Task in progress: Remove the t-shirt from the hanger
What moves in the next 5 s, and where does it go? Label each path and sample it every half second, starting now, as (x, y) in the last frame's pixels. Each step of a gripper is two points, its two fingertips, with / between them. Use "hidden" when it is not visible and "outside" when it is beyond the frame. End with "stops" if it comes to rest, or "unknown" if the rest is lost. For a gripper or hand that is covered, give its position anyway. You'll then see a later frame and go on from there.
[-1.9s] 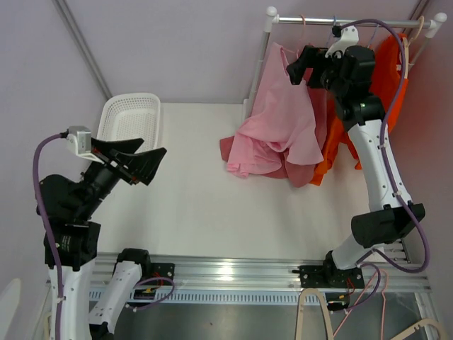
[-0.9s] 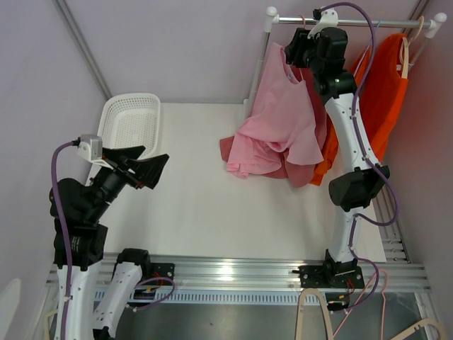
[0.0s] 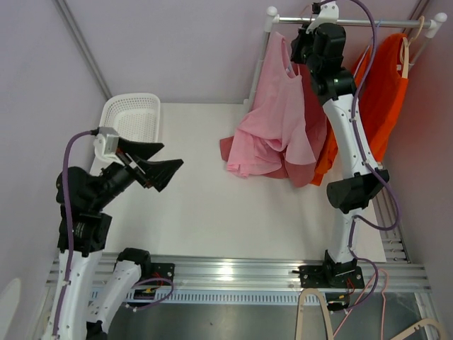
light pink t-shirt: (275, 117) (273, 141) (273, 156) (274, 157) (277, 176) (279, 189) (303, 215) (288, 203) (261, 190) (202, 131) (141, 95)
pink wire hanger: (296, 54) (306, 88) (297, 105) (295, 105) (290, 106) (296, 113) (297, 130) (313, 134) (314, 142) (304, 101) (299, 75)
robot's left gripper: (164, 143)/(182, 158) (202, 151)/(221, 171) (251, 181)/(265, 211) (289, 186)/(293, 193) (301, 242)/(301, 242) (300, 266)/(300, 266) (336, 258)/(336, 258) (298, 277)/(298, 277) (242, 165)/(242, 165) (181, 55)/(181, 55) outside
robot's right gripper: (293, 43)/(293, 43) (312, 67)/(312, 67) (299, 94)/(299, 94) (296, 95)/(296, 95) (294, 97)/(294, 97) (296, 106)/(296, 106) (297, 117)/(297, 117) (306, 113)/(307, 113) (306, 120)/(306, 120) (301, 71)/(301, 72) (299, 48)/(299, 48)

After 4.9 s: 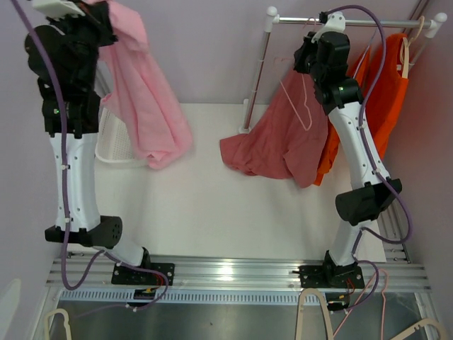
light pink t-shirt: (145, 96) (110, 92) (128, 127) (134, 138) stops
dusty red t-shirt: (287, 133) (287, 133) (287, 133) (287, 133) (287, 133) (287, 133) (287, 133) (286, 132) (285, 130) (290, 131) (282, 149)
pink wire hanger: (299, 76) (297, 61) (286, 67) (288, 67) (289, 68) (292, 66) (285, 69) (286, 67) (283, 66) (285, 66) (287, 68)
blue wire hanger: hidden hidden (324, 67) hidden (324, 67) (324, 67) (324, 67) (325, 66) (323, 61) (334, 70) (325, 92)
robot's left gripper: (104, 1)/(104, 1) outside (110, 74)/(110, 74) (118, 105)/(130, 93) (108, 108)/(125, 90) (130, 96)/(152, 79) (141, 86)/(167, 73) (143, 87)/(170, 75) (169, 84)/(201, 82) (226, 107)/(254, 123) (266, 167)/(280, 196)
robot's right gripper: (297, 53)/(297, 53) (298, 36)/(298, 36) (277, 46)/(277, 46) (269, 49)/(288, 50) (292, 39)/(319, 41) (313, 46)/(341, 51) (317, 54)/(331, 57) (322, 55)/(322, 55) (321, 54)/(321, 54) (333, 56)/(333, 56) (326, 84)/(326, 84)

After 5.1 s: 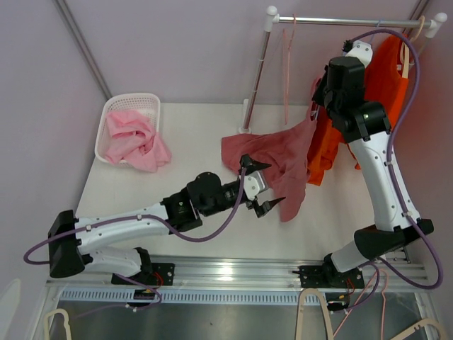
dusty red t-shirt: (280, 154) (276, 156) (283, 184) (275, 190) (256, 176) (201, 127) (156, 122) (130, 124) (136, 137) (137, 141) (137, 141)
blue wire hanger: (322, 98) (312, 105) (316, 113) (319, 126) (325, 120) (325, 84) (312, 70) (303, 61) (305, 64) (308, 68) (306, 68)
robot's left gripper: (271, 166)/(285, 196) (295, 178)/(301, 195) (314, 229)/(314, 229) (296, 239)/(296, 239) (238, 155)/(238, 155) (164, 21)/(164, 21) (88, 11)/(88, 11) (93, 67)/(93, 67) (117, 115)/(117, 115) (110, 136)/(125, 116) (98, 121)/(117, 100)
robot's right gripper: (323, 89)/(323, 89) (312, 91)/(312, 91) (313, 97)/(313, 97) (312, 105)/(312, 105) (332, 104)/(332, 104) (331, 59)/(331, 59) (315, 36)/(315, 36) (305, 41)/(305, 41) (291, 47)/(305, 50) (324, 41)/(345, 47) (377, 53)/(396, 64)

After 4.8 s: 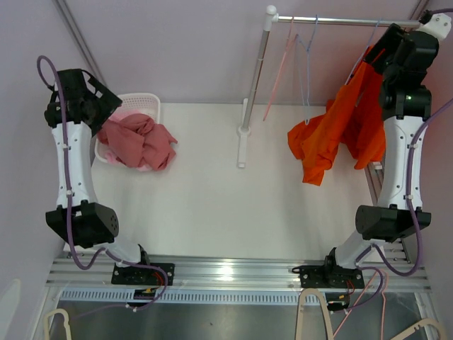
orange t-shirt: (333, 124) (333, 124) (332, 124) (330, 124) (325, 122) (317, 113) (313, 118) (315, 131) (318, 137) (321, 164) (314, 175)
pale blue wire hanger: (363, 65) (363, 65) (363, 65) (363, 65) (354, 63) (339, 59) (334, 71) (342, 88) (345, 97) (346, 116) (347, 126)
robot's left gripper: (101, 126)/(119, 105) (144, 118)/(169, 107) (174, 112)/(201, 107) (187, 105)/(214, 101) (193, 105)/(220, 102) (210, 115)/(238, 121) (232, 113)/(257, 130) (295, 159)/(308, 191) (317, 171)/(329, 202) (352, 231)/(352, 231) (320, 235)/(320, 235)
robot's right gripper: (374, 48)/(395, 60) (364, 60)/(381, 70) (358, 56)/(374, 65) (355, 48)/(367, 55) (356, 47)/(356, 47) (337, 45)/(337, 45) (341, 45)/(341, 45) (344, 72)/(344, 72) (348, 77)/(349, 77) (347, 87)/(347, 87) (343, 96)/(343, 96)

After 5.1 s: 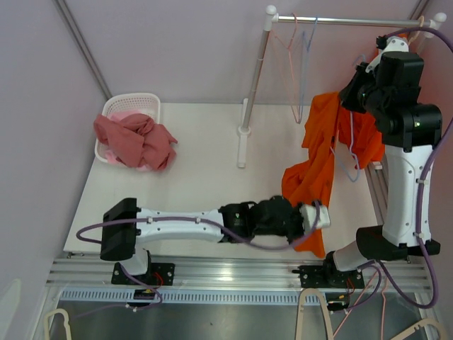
orange t-shirt: (313, 175) (288, 188) (209, 135) (150, 122) (136, 136) (139, 147) stops
pale blue wire hanger: (347, 126) (336, 139) (344, 87) (339, 63) (329, 62) (322, 63) (317, 65) (319, 67) (332, 64) (331, 66) (327, 67)
robot's left gripper: (317, 226)/(317, 226) (261, 169)/(261, 169) (198, 75)/(198, 75) outside (117, 93)/(117, 93) (139, 134)/(139, 134) (133, 133)/(147, 117) (125, 109)/(140, 91) (128, 98)/(145, 83) (155, 87)/(173, 80) (180, 80)/(201, 74)
robot's right gripper: (341, 94)/(341, 94) (330, 112)/(331, 112) (347, 64)/(347, 64) (343, 38)/(343, 38) (328, 41)/(328, 42) (323, 42)/(324, 42) (314, 46)/(314, 46) (308, 47)/(326, 51) (356, 35)/(379, 44) (385, 44)/(411, 54) (392, 49)/(417, 58)

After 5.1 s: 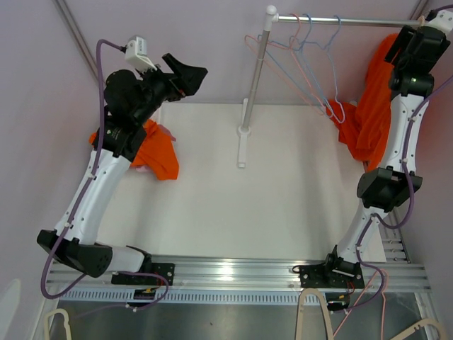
red-orange t-shirt: (372, 105) (370, 103) (366, 96) (360, 106) (355, 130) (350, 149) (347, 158) (345, 156) (344, 155) (341, 158) (335, 186)
blue wire hanger: (299, 64) (306, 65) (307, 66) (308, 67) (306, 67) stops
beige plastic hanger: (407, 51) (407, 51) (399, 45) (391, 62) (388, 86) (385, 107) (383, 116) (381, 115) (379, 114) (378, 116) (372, 127)
robot's left gripper: (185, 75)/(205, 69) (191, 74)/(212, 69) (183, 71)/(206, 67) (185, 82)/(201, 82) (204, 104)/(211, 126) (286, 152)/(304, 180) (317, 181)/(333, 209) (301, 189)/(312, 221) (324, 198)/(332, 231) (337, 219)/(337, 219) (324, 254)/(324, 254)
robot's right gripper: (399, 52)/(422, 60) (404, 56)/(407, 57) (393, 47)/(395, 48) (387, 57)/(390, 57) (382, 93)/(384, 94) (382, 114)/(385, 116) (382, 119)/(385, 120) (380, 117)/(382, 119) (378, 116)/(381, 117) (377, 115)/(379, 117) (370, 109)/(373, 111)

